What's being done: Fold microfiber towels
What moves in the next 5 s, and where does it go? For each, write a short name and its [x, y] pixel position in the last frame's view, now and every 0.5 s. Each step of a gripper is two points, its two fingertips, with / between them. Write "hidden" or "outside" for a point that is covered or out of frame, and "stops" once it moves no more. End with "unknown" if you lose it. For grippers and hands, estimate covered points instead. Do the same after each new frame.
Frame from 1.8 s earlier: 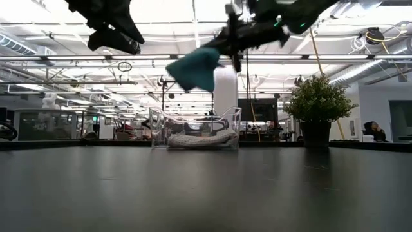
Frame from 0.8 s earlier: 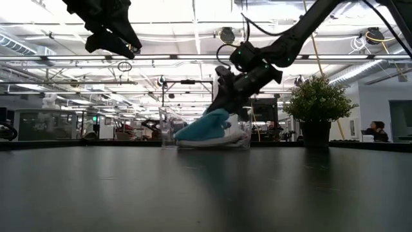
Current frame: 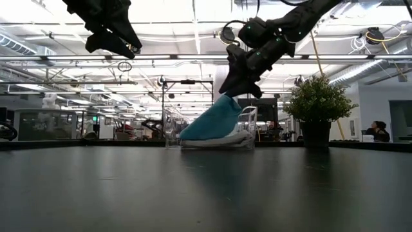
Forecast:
teal microfiber towel: [215, 122] [220, 124] [220, 124] [224, 125] [229, 126] [227, 126] [221, 128] [221, 128] [220, 128] [218, 128] [217, 128]
light gray towel: [216, 140] [216, 140] [216, 140] [220, 141] [225, 142] [223, 142] [218, 141] [218, 141] [217, 141] [215, 141] [214, 141]
robot's left gripper: [135, 57]/[141, 47] [135, 57]/[142, 47] [135, 57]/[142, 48] [135, 58]/[142, 48] [134, 58]/[142, 49] [134, 58]/[142, 49] [134, 58]/[141, 50] [133, 59]/[141, 50] [133, 59]/[140, 51] [132, 59]/[140, 51] [73, 85]/[78, 77]
robot's right gripper: [220, 90]/[223, 95] [234, 91]/[238, 95] [223, 108]/[226, 112] [224, 116]/[228, 120] [217, 72]/[219, 78] [208, 117]/[210, 120] [194, 105]/[196, 108] [188, 91]/[190, 95] [180, 125]/[182, 126] [180, 116]/[182, 116] [193, 65]/[195, 66]

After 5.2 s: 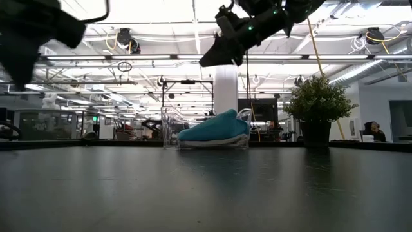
pink microfiber towel: hidden hidden hidden hidden hidden hidden hidden [176, 111] [186, 119] [194, 128] [197, 133]
robot's left gripper: [21, 91]/[27, 83] outside outside outside outside outside outside [152, 61]/[152, 61] [181, 83]/[181, 82] [202, 99]/[202, 99] [204, 108]/[204, 108]
robot's right gripper: [200, 62]/[202, 64] [200, 65]/[202, 67] [197, 60]/[198, 63] [197, 60]/[199, 63] [197, 61]/[199, 63] [198, 62]/[200, 64] [199, 64]/[201, 67] [198, 57]/[198, 57] [212, 68]/[212, 69] [207, 97]/[209, 99] [201, 103]/[204, 105]

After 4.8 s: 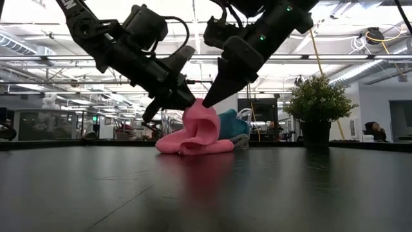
pink microfiber towel: [196, 133] [199, 127] [199, 91] [172, 56] [182, 66] [178, 68] [178, 69] [179, 69] [191, 62] [217, 46] [232, 61]
robot's left gripper: [203, 110]/[203, 110] [209, 99]/[210, 99] [196, 17]/[196, 17] [177, 10]/[177, 10] [180, 20]/[181, 20] [180, 22]/[180, 21] [180, 24]/[180, 23] [180, 23]/[180, 23] [179, 31]/[179, 30] [175, 3]/[175, 2] [150, 18]/[150, 17]
robot's right gripper: [205, 106]/[206, 107] [198, 98]/[203, 104] [228, 91]/[232, 98] [199, 67]/[205, 72] [193, 56]/[198, 60] [183, 42]/[189, 49] [185, 44]/[191, 50] [186, 46]/[193, 52] [208, 40]/[208, 40] [236, 4]/[236, 4] [237, 27]/[237, 27]

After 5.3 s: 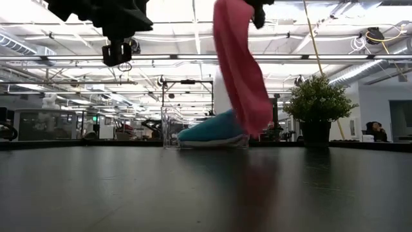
pink microfiber towel: [241, 70] [228, 75] [208, 81] [183, 86] [189, 83] [194, 81] [193, 81] [191, 81] [188, 80] [181, 79] [174, 81]
robot's left gripper: [151, 28]/[151, 25] [162, 39]/[163, 39] [176, 64]/[178, 58] [185, 94]/[191, 87] [170, 105]/[179, 101] [173, 102]/[182, 97] [180, 98]/[190, 92] [185, 114]/[196, 111] [182, 114]/[194, 111] [162, 101]/[174, 99] [162, 103]/[164, 102]
robot's right gripper: [219, 3]/[219, 3] outside [208, 4]/[208, 4] [196, 11]/[196, 11] [195, 6]/[195, 6] [197, 3]/[197, 3] [195, 10]/[195, 10] [191, 5]/[191, 5] [189, 4]/[189, 4] [188, 6]/[188, 6] [187, 9]/[187, 9]

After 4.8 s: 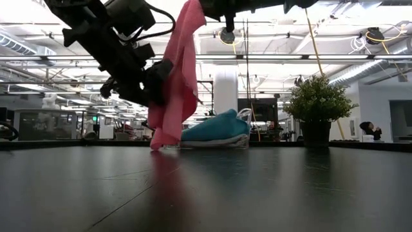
pink microfiber towel: [175, 81] [172, 82] [168, 83] [176, 82] [181, 72] [186, 63] [178, 103] [194, 144] [201, 153] stops
robot's left gripper: [155, 106]/[165, 104] [160, 77]/[160, 77] [138, 46]/[138, 46] [123, 35]/[123, 35] [123, 3]/[123, 2] outside [102, 51]/[102, 51] [126, 126]/[128, 124] [148, 121]/[154, 116] [142, 116]/[144, 110] [152, 163]/[155, 158]
robot's right gripper: [187, 5]/[187, 5] [188, 17]/[188, 17] [204, 35]/[204, 35] [226, 33]/[226, 33] [230, 6]/[230, 6] outside [276, 51]/[276, 51] [285, 131]/[285, 131] [269, 128]/[272, 132] [262, 112]/[265, 117] [269, 107]/[269, 108]

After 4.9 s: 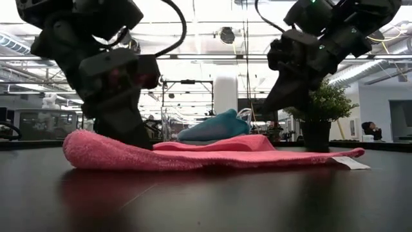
pink microfiber towel: [203, 153] [203, 155] [203, 154] [197, 156] [180, 156] [170, 155] [181, 157] [192, 159] [196, 160] stops
robot's left gripper: [148, 156]/[151, 152] [153, 164]/[156, 158] [148, 168]/[152, 162] [145, 170]/[147, 165] [118, 142]/[121, 133] [100, 148]/[106, 147] [96, 150]/[104, 149] [95, 150]/[102, 149] [102, 146]/[109, 146] [111, 139]/[118, 140] [109, 141]/[116, 142]
robot's right gripper: [265, 106]/[266, 109] [261, 133]/[261, 133] [237, 132]/[237, 132] [235, 115]/[235, 115] [255, 128]/[255, 128] [261, 128]/[261, 128] [271, 165]/[271, 165] [282, 135]/[282, 135] [267, 139]/[267, 139] [263, 138]/[263, 138] [263, 137]/[263, 137]

